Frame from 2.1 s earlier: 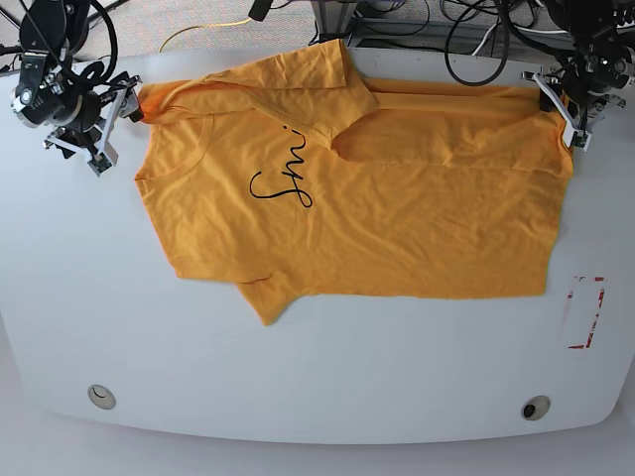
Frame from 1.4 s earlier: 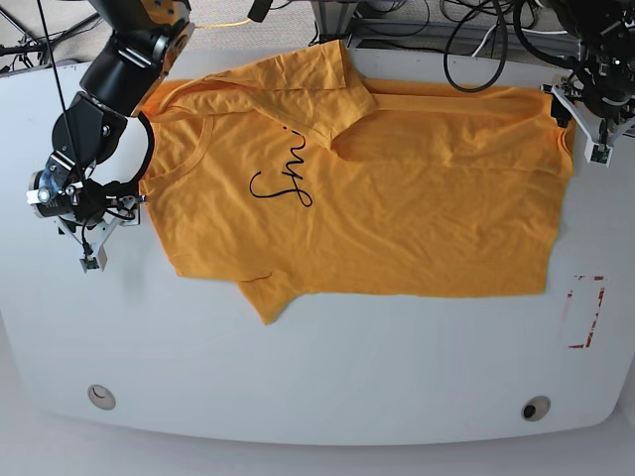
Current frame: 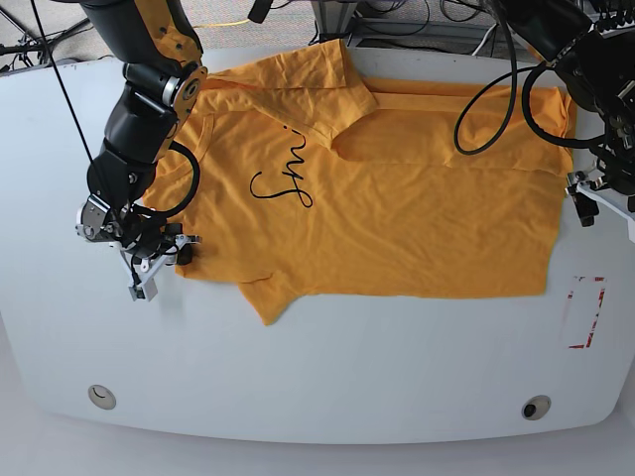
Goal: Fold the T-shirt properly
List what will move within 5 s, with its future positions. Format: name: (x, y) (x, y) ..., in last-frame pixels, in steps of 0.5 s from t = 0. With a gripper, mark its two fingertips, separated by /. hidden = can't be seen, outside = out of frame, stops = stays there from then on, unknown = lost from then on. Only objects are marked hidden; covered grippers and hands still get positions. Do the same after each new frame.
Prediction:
orange T-shirt: (353, 181) (353, 181) (353, 181) (353, 181) (353, 195) (358, 273) (363, 351) (357, 383) (345, 366) (343, 282) (344, 258)
robot's left gripper: (632, 219)/(591, 229) (595, 248)/(560, 262) (572, 258)/(539, 272) (520, 272)/(502, 275) (516, 265)/(515, 265) (543, 316)/(541, 316) (603, 442)/(601, 442) outside (582, 370)/(581, 370) (564, 249)/(563, 248) (549, 183)/(548, 183)
robot's right gripper: (188, 256)/(178, 256) (184, 255)/(182, 255) (183, 251)/(181, 251) (181, 251)/(180, 251) (171, 248)/(170, 248) (158, 314)/(156, 314) (102, 445)/(101, 446) outside (64, 397)/(63, 397) (99, 261)/(98, 262) (114, 188)/(113, 189)

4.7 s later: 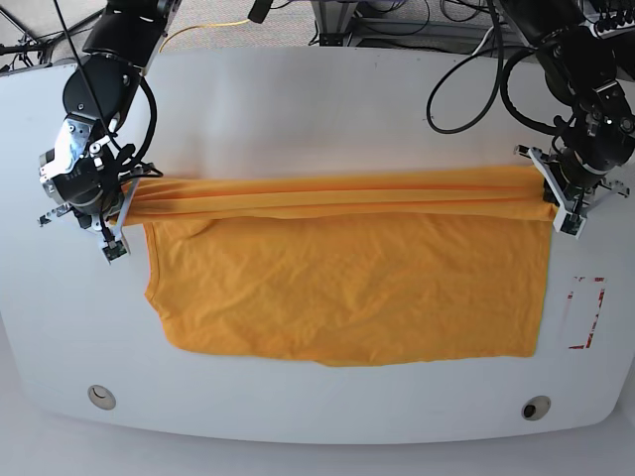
orange T-shirt: (343, 264) (345, 254) (346, 235) stops
robot's left gripper: (552, 204)/(551, 203) (550, 182)/(549, 182) (570, 161)/(541, 149) (609, 167)/(571, 157) (589, 173)/(551, 162) (574, 164)/(537, 154) (572, 164)/(538, 155) (571, 162)/(539, 153) (567, 159)/(530, 152) (563, 158)/(523, 152) (533, 163)/(523, 161)
robot's right gripper: (106, 219)/(105, 219) (117, 180)/(115, 181) (133, 126)/(110, 137) (140, 121)/(93, 134) (156, 150)/(117, 159) (193, 176)/(154, 192) (207, 194)/(171, 207) (206, 198)/(190, 203) (194, 207)/(193, 207) stops

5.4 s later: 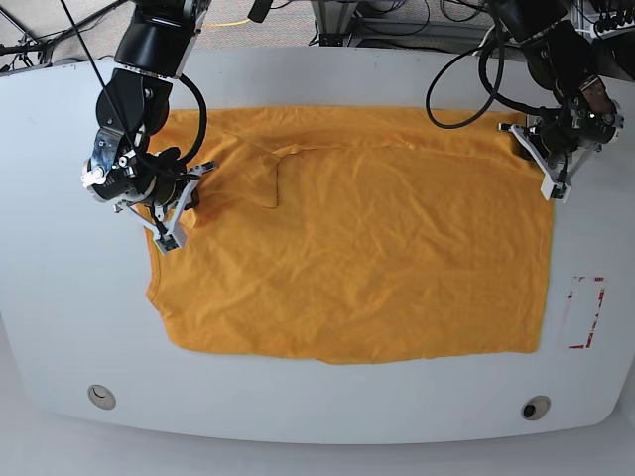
orange T-shirt: (343, 232) (343, 232) (343, 232) (346, 235) (347, 236) (347, 237) (342, 253) (343, 257) stops
robot's left gripper: (528, 160)/(526, 159) (564, 173)/(535, 169) (550, 176)/(522, 174) (533, 173)/(529, 173) (548, 171)/(538, 170) (544, 173)/(543, 172) (552, 212)/(551, 212) (548, 232)/(547, 232) (540, 250)/(539, 250) (544, 253)/(529, 249) (558, 252)/(527, 242)
robot's right gripper: (194, 206)/(193, 206) (194, 206)/(194, 206) (195, 207)/(194, 207) (195, 207)/(194, 207) (195, 207)/(194, 207) (193, 211)/(192, 211) (160, 248)/(160, 248) (172, 260)/(172, 260) (179, 266)/(178, 266) (189, 272)/(174, 275) (172, 230)/(121, 242)

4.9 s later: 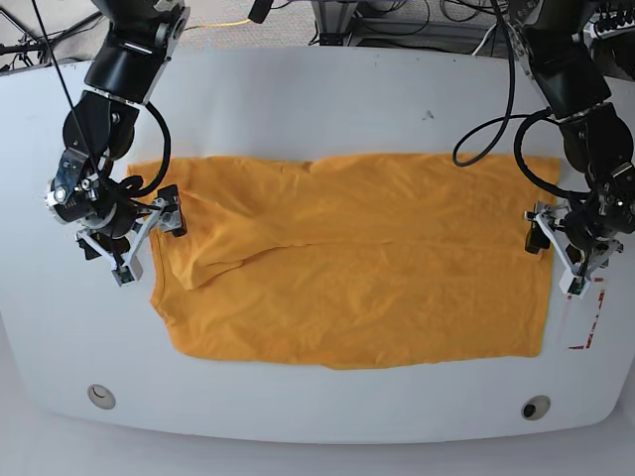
orange T-shirt: (346, 260) (346, 259) (347, 256) (347, 252) (347, 253) (346, 229) (344, 183) (345, 180) (345, 177) stops
robot's left gripper: (561, 258)/(530, 249) (530, 194)/(499, 182) (547, 178)/(517, 170) (556, 177)/(525, 170) (535, 177)/(533, 177) (539, 151)/(536, 150) (544, 111)/(541, 110) (556, 113)/(529, 101) (574, 172)/(542, 159) (582, 227)/(550, 216) (551, 253)/(521, 246)
robot's right gripper: (178, 240)/(128, 253) (163, 190)/(113, 200) (157, 180)/(139, 182) (148, 183)/(145, 183) (148, 183)/(145, 183) (141, 160)/(138, 161) (129, 109)/(126, 110) (129, 99)/(89, 106) (138, 171)/(90, 180) (158, 248)/(112, 255) (184, 296)/(143, 297)

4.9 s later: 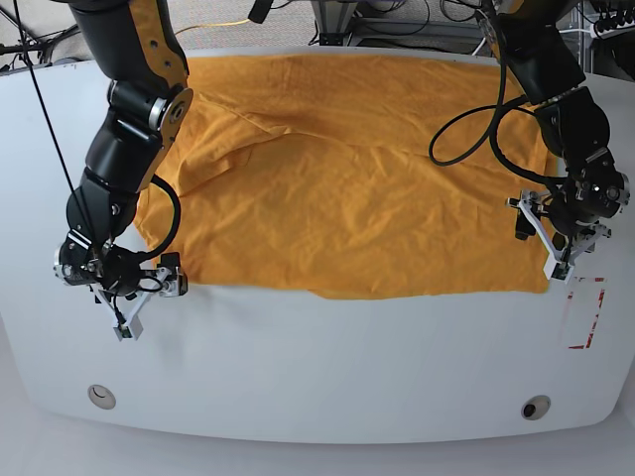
orange T-shirt: (345, 175) (345, 175) (345, 175) (345, 173) (346, 168) (347, 162) (349, 157) (350, 156) (350, 156) (350, 156) (348, 163)
robot's left gripper: (552, 250)/(521, 241) (570, 273)/(542, 273) (561, 269)/(536, 273) (537, 282)/(518, 286) (528, 280)/(525, 281) (526, 276)/(523, 277) (527, 273)/(524, 273) stops
robot's right gripper: (179, 288)/(138, 289) (182, 293)/(141, 294) (171, 285)/(131, 286) (193, 283)/(153, 284) (187, 270)/(185, 270) (161, 230)/(158, 230) (184, 178)/(179, 180) (208, 217)/(174, 226) (209, 232)/(187, 232) (218, 224)/(209, 225) (205, 266)/(203, 266)

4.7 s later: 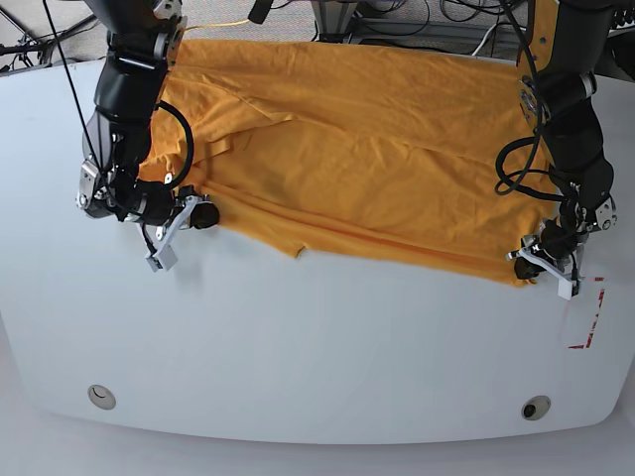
orange T-shirt: (350, 157) (347, 168) (345, 175) (345, 175) (345, 175) (344, 177) (340, 182) (337, 181) (333, 157) (329, 135) (327, 126)
robot's left gripper: (527, 270)/(524, 271) (527, 270)/(524, 271) (527, 268)/(524, 268) (527, 268)/(524, 268) (526, 268)/(523, 269) (524, 267)/(521, 268) (522, 265)/(520, 265) (527, 286)/(525, 286) (532, 255)/(529, 254) (530, 200)/(528, 200) (537, 171)/(532, 169)
robot's right gripper: (213, 226)/(212, 226) (204, 286)/(202, 287) (235, 316)/(214, 324) (201, 310)/(169, 318) (199, 295)/(168, 299) (207, 291)/(178, 294) (198, 297)/(197, 297) (169, 302)/(168, 302) (134, 245)/(133, 246) (142, 171)/(141, 171) (152, 140)/(139, 145)

